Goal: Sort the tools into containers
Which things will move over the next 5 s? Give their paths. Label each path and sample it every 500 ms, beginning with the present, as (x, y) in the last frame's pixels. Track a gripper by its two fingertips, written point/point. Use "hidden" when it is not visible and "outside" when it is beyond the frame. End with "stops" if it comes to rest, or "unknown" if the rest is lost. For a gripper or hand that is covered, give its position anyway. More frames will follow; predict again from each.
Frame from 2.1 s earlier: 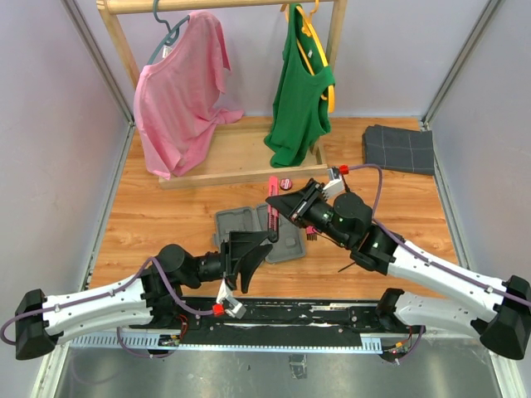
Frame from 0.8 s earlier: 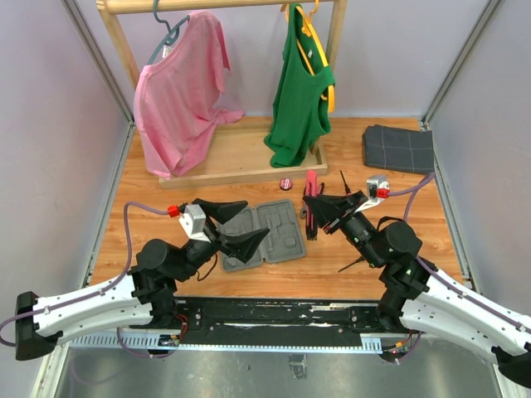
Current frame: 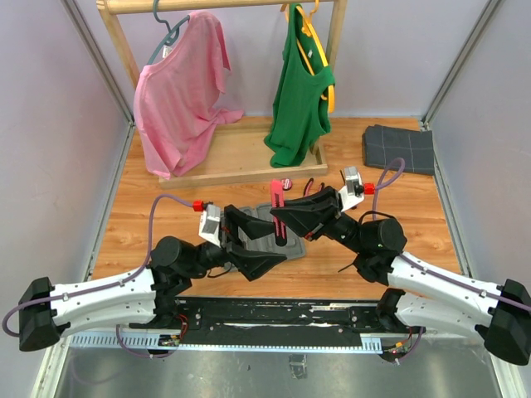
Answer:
pink utility knife: (279, 213) (280, 214) (277, 211) (274, 208) (275, 206) (275, 205) (276, 205) (279, 205) (286, 204) (290, 204) (273, 215)
robot's left gripper: (282, 227)/(286, 254) (287, 233)/(287, 248) (287, 236)/(287, 240) (278, 225)/(279, 229) (276, 223)/(278, 225) (276, 222)/(279, 225) (278, 223)/(280, 226) (275, 222)/(282, 228) (259, 215)/(277, 228) (222, 204)/(244, 204) (212, 221)/(236, 214)
robot's right gripper: (272, 207)/(272, 204) (274, 211)/(274, 207) (276, 213)/(276, 206) (291, 209)/(301, 193) (281, 203)/(299, 194) (270, 208)/(287, 199) (270, 206)/(281, 201) (270, 205)/(276, 202) (281, 200)/(287, 198) (285, 201)/(292, 200) (266, 212)/(273, 210)

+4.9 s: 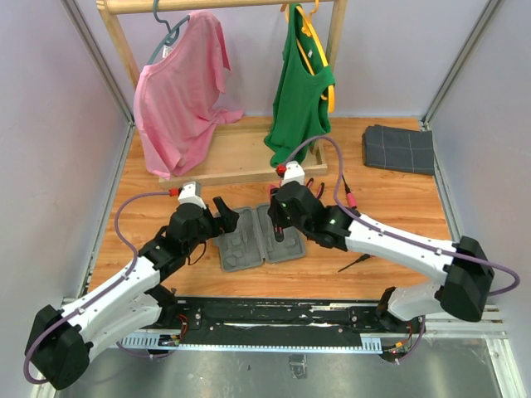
pink utility knife: (276, 213) (260, 224) (253, 236) (251, 237) (252, 238) (252, 238) (252, 238) (253, 238) (256, 239) stops
robot's left gripper: (212, 219)/(237, 213) (210, 225)/(234, 216) (203, 223)/(224, 213) (203, 223)/(222, 216) (201, 222)/(220, 215) (201, 223)/(220, 216) (201, 223)/(220, 216) (201, 224)/(220, 217) (201, 225)/(221, 218) (205, 228)/(224, 220) (214, 232)/(226, 227)
robot's right gripper: (270, 211)/(277, 209) (248, 221)/(255, 219) (246, 233)/(253, 232) (244, 235)/(250, 234) (246, 235)/(253, 233) (246, 234)/(256, 232) (249, 231)/(253, 230) (248, 233)/(252, 231) (252, 233)/(255, 231) (256, 233)/(262, 231) (254, 234)/(259, 232)

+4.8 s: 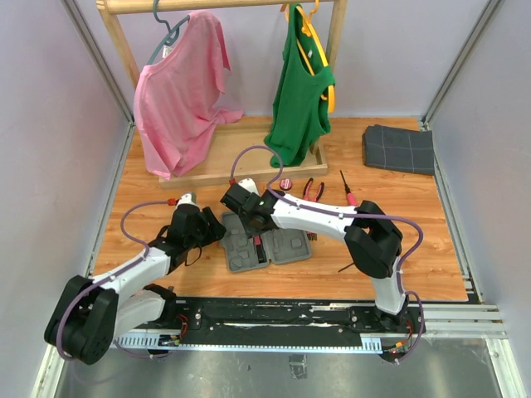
robot's left gripper: (210, 234)/(224, 228) (217, 225)/(225, 222) (222, 222)/(225, 221) stops
robot's right gripper: (253, 232)/(259, 230) (253, 234)/(259, 232) (253, 234)/(259, 232) (252, 234)/(259, 232) (253, 234)/(260, 231) (256, 233)/(259, 231) (255, 231)/(258, 230) (257, 232)/(260, 231) (253, 234)/(260, 233) (257, 229)/(267, 227) (254, 220)/(265, 216)

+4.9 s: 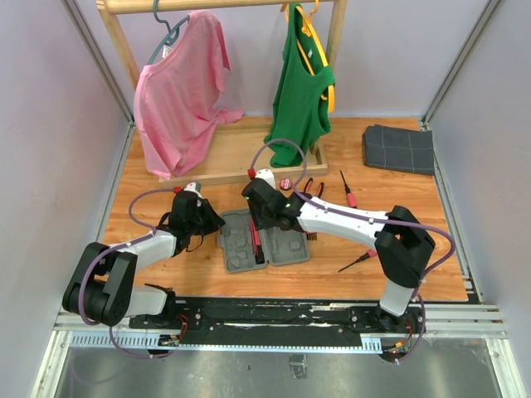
robot's right gripper: (257, 221)/(268, 218) (257, 227)/(265, 224) (250, 233)/(256, 230) (254, 235)/(257, 233) (255, 235)/(256, 234) (256, 237)/(257, 236) (257, 238)/(259, 237) (261, 242)/(262, 242) (260, 239)/(261, 239) (256, 226)/(265, 222) (297, 229)/(315, 225)

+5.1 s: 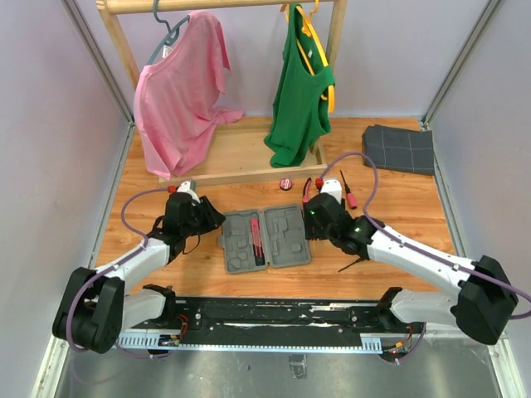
pink-handled screwdriver: (362, 259) (362, 259) (362, 259) (362, 259) (360, 255) (358, 252) (358, 249) (342, 239) (309, 228) (284, 221) (283, 219)
robot's left gripper: (216, 220)/(224, 217) (205, 212)/(218, 208) (201, 206)/(218, 201) (200, 210)/(218, 205) (200, 208)/(218, 203) (200, 208)/(218, 204) (201, 208)/(218, 204) (210, 204)/(227, 201) (247, 212)/(261, 215) (272, 227)/(284, 231) (283, 232)/(285, 233)
robot's right gripper: (308, 225)/(328, 223) (343, 231)/(364, 236) (360, 237)/(381, 250) (360, 243)/(378, 256) (359, 239)/(373, 249) (362, 242)/(369, 247) (364, 239)/(369, 242) (344, 223)/(349, 225) (307, 213)/(310, 214) (284, 206)/(286, 206) (283, 203)/(286, 204)

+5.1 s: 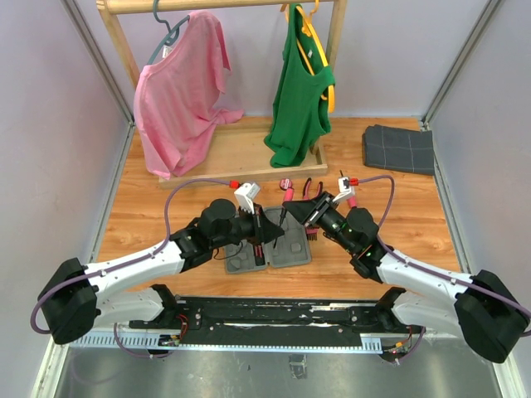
pink-handled screwdriver: (282, 218) (283, 218) (285, 222) (286, 224) (288, 225) (294, 226) (285, 226) (276, 228) (272, 231) stops
robot's left gripper: (284, 231)/(284, 231) (284, 231)/(284, 231) (285, 236)/(285, 236) (285, 237)/(286, 237) (282, 234)/(290, 239) (261, 220)/(275, 224) (220, 209)/(236, 207) (206, 218)/(222, 215) stops
robot's right gripper: (284, 203)/(286, 203) (288, 205)/(294, 207) (292, 204)/(299, 205) (292, 205)/(295, 205) (293, 206)/(296, 207) (298, 207)/(302, 207) (285, 207)/(290, 207) (273, 209)/(277, 209) (268, 215)/(272, 214) stops

